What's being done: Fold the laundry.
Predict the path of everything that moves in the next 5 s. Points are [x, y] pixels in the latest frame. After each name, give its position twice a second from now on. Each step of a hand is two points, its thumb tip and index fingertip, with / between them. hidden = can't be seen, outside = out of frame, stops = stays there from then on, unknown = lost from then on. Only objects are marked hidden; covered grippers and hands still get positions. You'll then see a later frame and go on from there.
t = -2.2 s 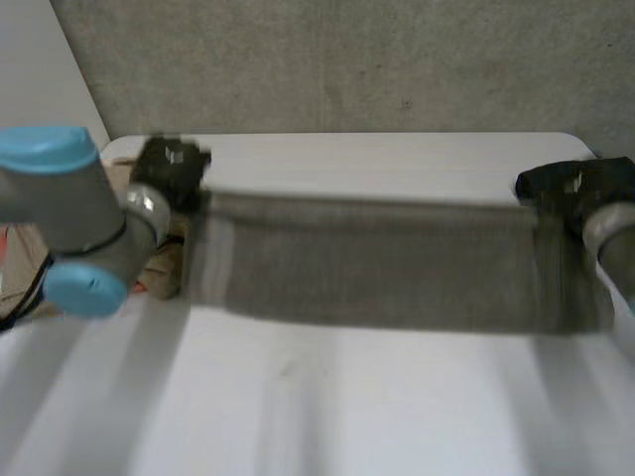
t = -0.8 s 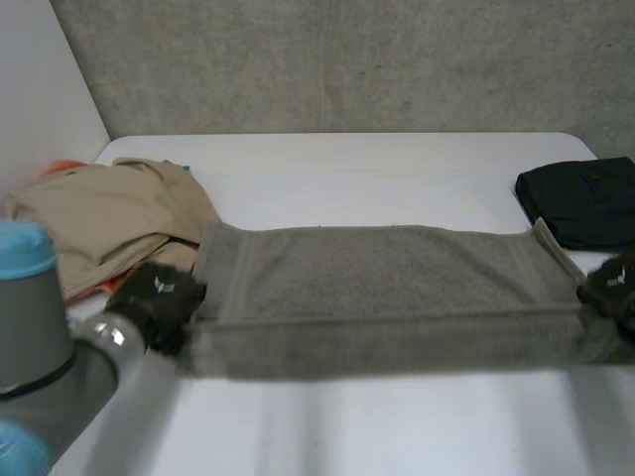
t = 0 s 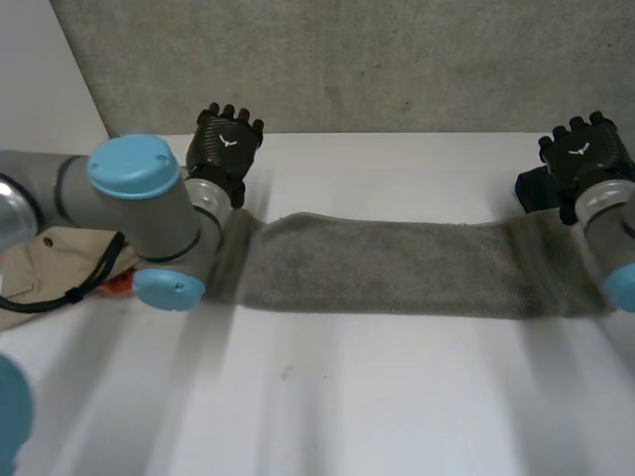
gray towel: [402, 265] [402, 265] [437, 282] [373, 281] [377, 281] [353, 283] [352, 283] [348, 284] [348, 278] [384, 246] [565, 196]
left robot hand: [238, 205]/[259, 122] [234, 243]/[257, 152] [214, 241]/[236, 145] [223, 242]/[244, 145] [272, 258]/[301, 160] [286, 261]/[309, 165] [327, 288]/[353, 200] [314, 267]/[356, 174] [367, 230]/[444, 120] [364, 228]/[440, 120] [365, 216]/[439, 100]
right robot hand: [569, 222]/[544, 139] [591, 307]/[570, 263] [577, 226]/[570, 183] [400, 286]/[349, 206] [456, 280]/[457, 213] [369, 331]/[319, 252] [417, 292]/[394, 212] [402, 308]/[371, 227] [371, 332]/[339, 256] [414, 256]/[404, 210] [598, 206]/[587, 170]

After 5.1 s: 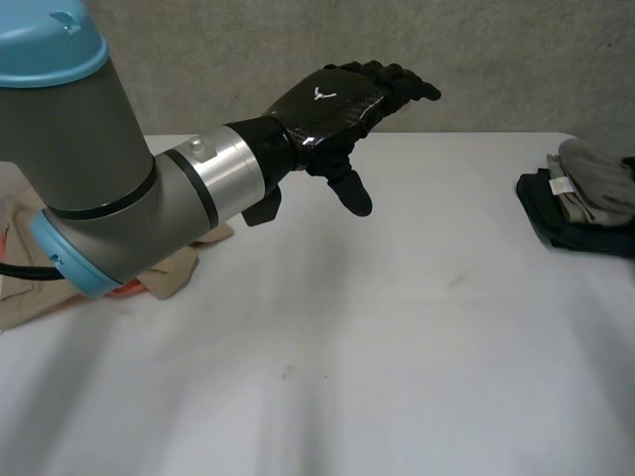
khaki shorts: [104, 236] [104, 236] [184, 188] [263, 140] [310, 145] [336, 186] [363, 227] [357, 244] [331, 246] [305, 248] [288, 204]
left robot hand: [365, 213]/[439, 96] [374, 189]/[446, 60] [324, 157]/[372, 70] [273, 124]/[298, 80] [273, 134]/[288, 106] [306, 173]/[322, 141] [339, 212]/[356, 176] [345, 247]/[361, 200] [333, 279]/[347, 217] [321, 311]/[332, 234] outside
right robot hand: [633, 196]/[624, 162] outside outside [492, 268]/[455, 177] [484, 250]/[451, 170] [471, 222]/[443, 160] [458, 193]/[435, 150] [440, 210]/[418, 167] [418, 258]/[396, 201] [397, 306]/[374, 236] outside

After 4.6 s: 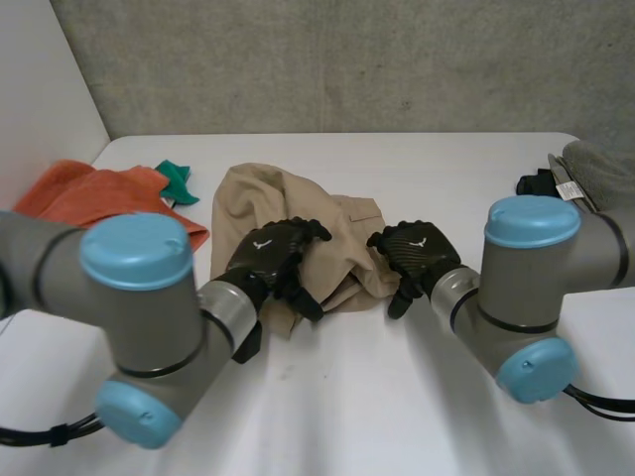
khaki shorts: [300, 248] [285, 193] [285, 172] [322, 259] [322, 266] [318, 268] [317, 268] [317, 268] [313, 250] [325, 249] [342, 253]
left robot hand: [319, 317]/[329, 237] outside outside [280, 151]/[311, 57] [283, 318]/[324, 220] [216, 315]/[233, 263] [197, 343]/[228, 266] [210, 348]/[236, 299] [197, 292]/[220, 240] [211, 257]/[230, 206] [232, 230]/[249, 184]
right robot hand: [393, 315]/[369, 243] outside outside [414, 179]/[400, 88] [441, 307]/[399, 219] [437, 343]/[395, 266] [437, 336]/[403, 276] [436, 323]/[406, 280] [452, 323]/[416, 251] [469, 291]/[437, 223] [485, 251]/[459, 198]

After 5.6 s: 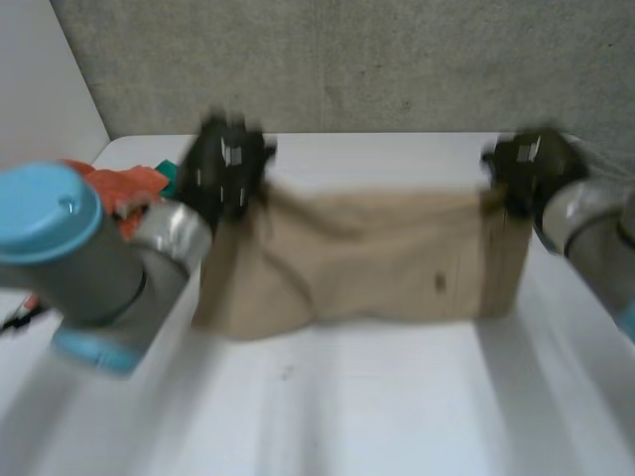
khaki shorts: [362, 258] [347, 79] [362, 296] [371, 293] [380, 273] [389, 272] [413, 279] [394, 283] [375, 287] [368, 274] [380, 236]
left robot hand: [258, 198]/[271, 159] [210, 52]/[218, 22] [238, 380]/[255, 351] [275, 254]/[291, 222] [295, 190]/[321, 117] [285, 217]/[319, 119] [287, 230]/[324, 128] [298, 259]/[330, 163] [310, 289]/[336, 199] [333, 290]/[370, 197] [374, 250]/[445, 138]
right robot hand: [504, 203]/[486, 167] [509, 67]/[501, 30] [531, 338]/[490, 301] [506, 280]/[479, 242] [498, 222]/[487, 159] [515, 325]/[492, 254] [555, 277]/[534, 235] [507, 289]/[484, 232] [459, 301]/[434, 230] [429, 290]/[405, 217] [426, 245]/[407, 190]

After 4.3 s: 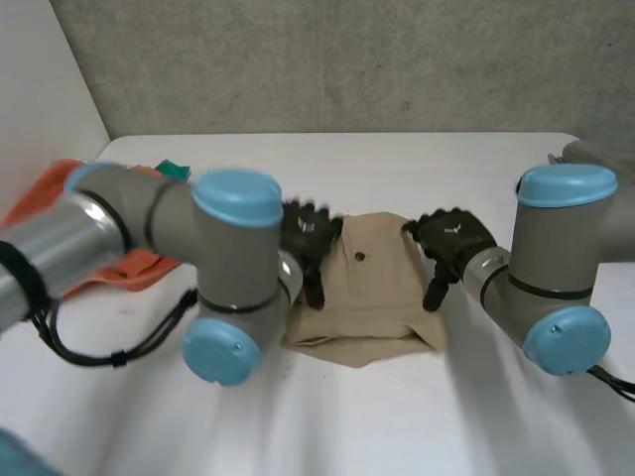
khaki shorts: [363, 290] [375, 251] [387, 213] [528, 184] [597, 187] stops
orange towel: [99, 232] [99, 232] [99, 232] [99, 232] [99, 232] [99, 232] [111, 219] [149, 203] [223, 252] [289, 291] [320, 295]
left robot hand: [316, 306]/[339, 220] [358, 266]/[415, 162] [399, 225]/[490, 103] [404, 202]/[496, 69] [392, 161]/[479, 49] [258, 133]/[315, 49] [106, 171]/[122, 106] [144, 129]/[160, 88] [130, 241]/[154, 174] [124, 326]/[154, 242] [154, 303]/[177, 240]
right robot hand: [430, 308]/[404, 228] [427, 263]/[406, 201] [425, 218]/[409, 174] outside outside outside [468, 282]/[429, 188] [467, 300]/[427, 206] [421, 311]/[367, 223] [393, 317]/[331, 238] [439, 306]/[393, 241]

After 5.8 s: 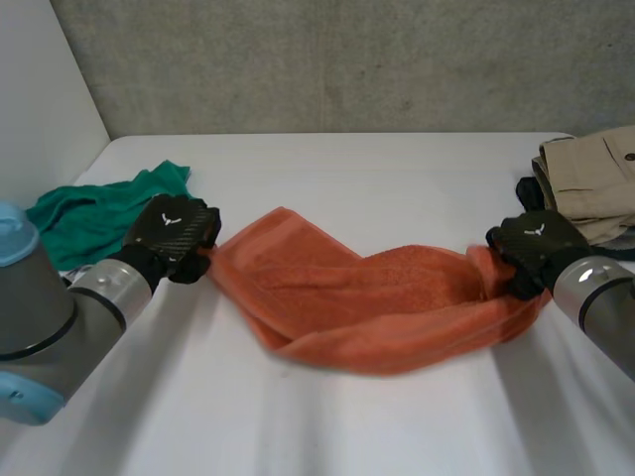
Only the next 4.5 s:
orange towel: [369, 300] [332, 30] [357, 265] [352, 265] [348, 270] [343, 275] [354, 99] [343, 205] [350, 257] [356, 254]
yellow and black reacher tool: hidden hidden hidden hidden hidden hidden hidden [564, 76] [541, 97] [540, 118]
left robot hand: [201, 266]/[214, 238] [107, 14]/[117, 0] [183, 258]/[189, 228] [181, 246]/[189, 216] [172, 240]/[180, 210] [163, 234]/[171, 204] outside [183, 260]/[192, 230] [175, 269]/[187, 236] [163, 249]/[176, 212]
right robot hand: [513, 288]/[492, 246] [559, 45]/[551, 18] [547, 301]/[522, 220] [462, 275]/[427, 203] [499, 281]/[460, 224] [536, 288]/[494, 246] outside [483, 317]/[460, 276] [490, 294]/[438, 229] [511, 251]/[472, 205]

